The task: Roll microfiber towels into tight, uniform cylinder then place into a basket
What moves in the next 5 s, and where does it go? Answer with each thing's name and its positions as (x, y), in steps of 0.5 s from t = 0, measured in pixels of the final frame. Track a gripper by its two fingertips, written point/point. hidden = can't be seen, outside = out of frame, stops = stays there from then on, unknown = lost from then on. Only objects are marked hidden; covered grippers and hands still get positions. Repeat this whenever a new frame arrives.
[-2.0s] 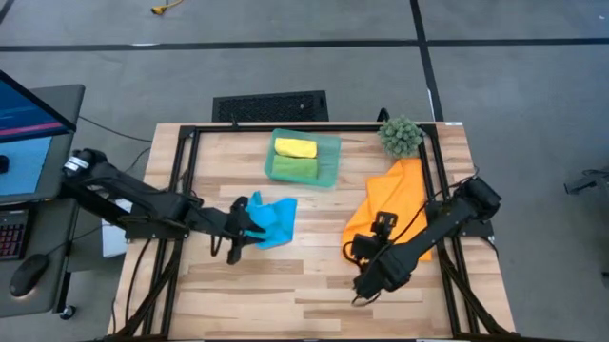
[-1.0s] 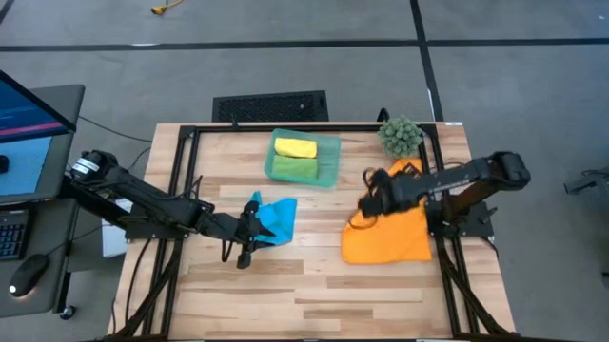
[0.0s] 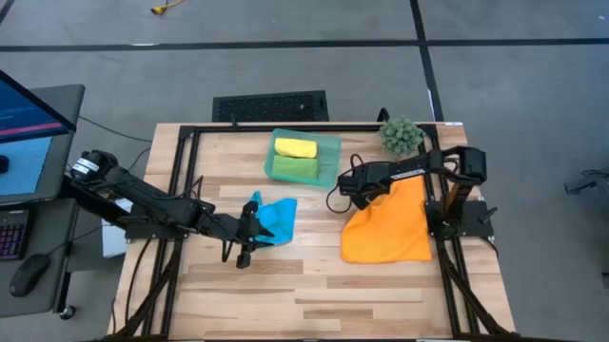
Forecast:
orange microfiber towel: (391, 218) (375, 234) (375, 234) (375, 234) (373, 234) (366, 239) (360, 243) stops
robot's left gripper: (275, 237)/(274, 244) (275, 237)/(274, 244) (276, 237)/(275, 244) (276, 236)/(275, 244) (276, 235)/(275, 243) (275, 235)/(275, 243) (275, 235)/(275, 243) (293, 239)/(292, 247) (314, 238)/(313, 246) (314, 235)/(314, 241) (306, 242)/(306, 249)
robot's right gripper: (373, 190)/(381, 183) (334, 217)/(337, 213) (323, 223)/(325, 220) (328, 211)/(328, 210) (328, 213)/(328, 212) (303, 245)/(303, 244) (300, 272)/(300, 271) (336, 258)/(336, 257) (368, 245)/(368, 244) stops

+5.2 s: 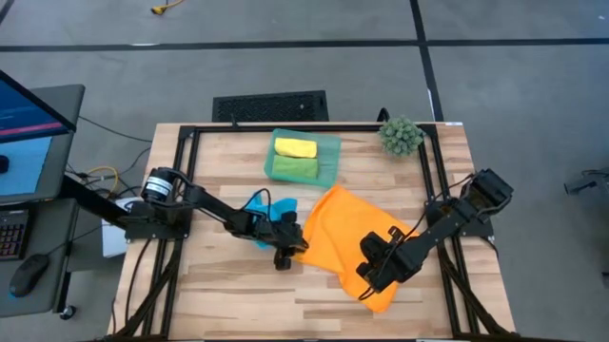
orange microfiber towel: (358, 246) (349, 247) (347, 248) stops
robot's left gripper: (302, 246)/(302, 252) (290, 265)/(288, 271) (288, 272)/(286, 278) (291, 265)/(289, 272) (297, 260)/(294, 273) (296, 258)/(292, 271) (285, 284)/(280, 296) (282, 280)/(278, 292) (289, 273)/(285, 284) stops
robot's right gripper: (369, 249)/(369, 249) (377, 241)/(378, 240) (371, 243)/(372, 242) (375, 261)/(376, 260) (390, 258)/(390, 256) (394, 261)/(395, 259) (379, 300)/(380, 289) (378, 305)/(380, 289) (376, 304)/(378, 289) (387, 305)/(390, 290) (389, 308)/(392, 294)

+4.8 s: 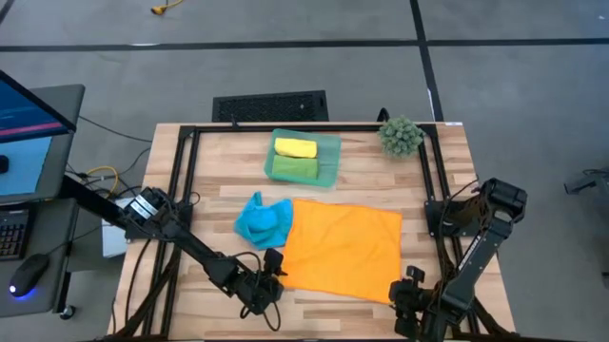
orange microfiber towel: (343, 250) (343, 250) (342, 250) (342, 250) (342, 250) (341, 258) (338, 287) (340, 280) (344, 270) stops
robot's left gripper: (285, 272)/(281, 283) (285, 271)/(282, 282) (284, 270)/(281, 281) (282, 274)/(281, 276) (280, 272)/(280, 272) (280, 285)/(280, 285) (272, 310)/(272, 310) (277, 267)/(277, 267) (285, 241)/(285, 241) (291, 236)/(291, 236) (291, 230)/(292, 232)
robot's right gripper: (390, 307)/(393, 293) (391, 306)/(394, 293) (391, 305)/(395, 293) (391, 307)/(393, 294) (385, 302)/(387, 290) (382, 313)/(382, 312) outside (393, 338)/(393, 337) (394, 291)/(395, 291) (399, 285)/(400, 284) (397, 282)/(398, 282)

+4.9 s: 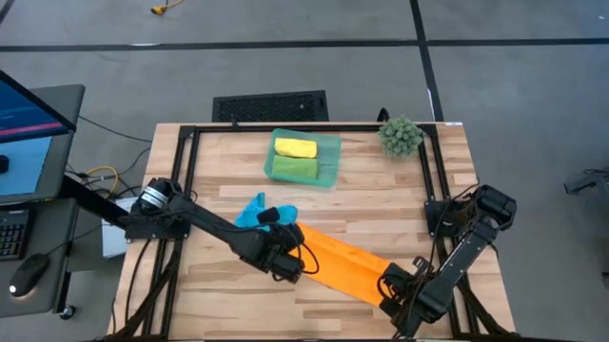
orange microfiber towel: (345, 266) (345, 266) (345, 266) (345, 266) (345, 266) (345, 266) (347, 258) (349, 251) stops
robot's left gripper: (291, 231)/(292, 232) (289, 229)/(292, 238) (304, 254)/(305, 263) (302, 250)/(304, 258) (300, 250)/(302, 259) (301, 251)/(302, 259) (308, 234)/(309, 242) (317, 214)/(317, 222) (324, 208)/(325, 216) (323, 186)/(325, 193) (319, 174)/(321, 181)
robot's right gripper: (398, 282)/(398, 282) (396, 281)/(397, 281) (392, 284)/(397, 277) (396, 282)/(402, 274) (378, 275)/(382, 268) (379, 274)/(382, 268) (378, 275)/(381, 270) (377, 276)/(381, 270) (377, 275)/(380, 270) (376, 275)/(380, 269) (373, 279)/(376, 273)

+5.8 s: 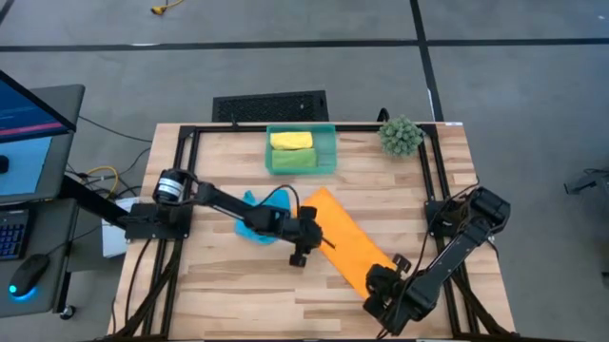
orange microfiber towel: (348, 250) (340, 256) (335, 260) (336, 261) (336, 261) (337, 261) (337, 261) (337, 261) (338, 261) (337, 252) (334, 238)
robot's left gripper: (320, 237)/(319, 245) (313, 256)/(311, 264) (304, 239)/(303, 247) (312, 222)/(311, 230) (313, 222)/(313, 230) (311, 238)/(310, 246) (308, 277)/(305, 286) (297, 263)/(296, 271) stops
robot's right gripper: (372, 282)/(375, 276) (373, 287)/(375, 284) (347, 301)/(347, 301) (346, 307)/(346, 305) (339, 303)/(342, 296) (343, 300)/(345, 290) (360, 307)/(361, 297) (344, 283)/(344, 279) (335, 278)/(335, 277) (332, 267)/(332, 266) (329, 253)/(329, 252)

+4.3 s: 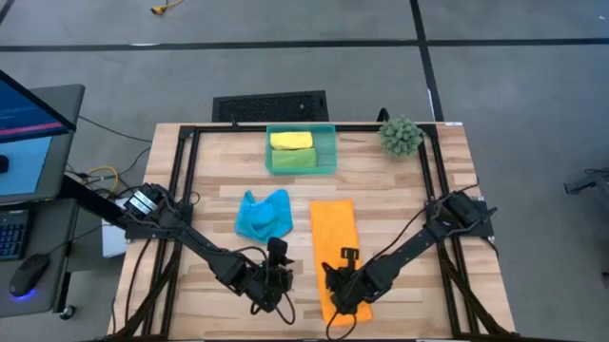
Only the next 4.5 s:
orange microfiber towel: (339, 261) (334, 238) (334, 238) (334, 238) (334, 238) (334, 238) (334, 238) (334, 239) (335, 249) (334, 249)
robot's left gripper: (294, 261)/(293, 269) (294, 260)/(293, 268) (296, 264)/(295, 273) (310, 275)/(305, 290) (314, 280)/(307, 293) (317, 278)/(311, 291) (321, 280)/(314, 293) (318, 286)/(314, 293) (311, 294)/(311, 294) (308, 295)/(307, 298)
robot's right gripper: (335, 277)/(335, 276) (328, 253)/(328, 252) (330, 259)/(330, 257) (352, 297)/(352, 294) (351, 303)/(351, 292) (353, 301)/(353, 288) (352, 298)/(353, 285) (352, 288)/(352, 287) (349, 305)/(349, 304) (344, 292)/(344, 291)

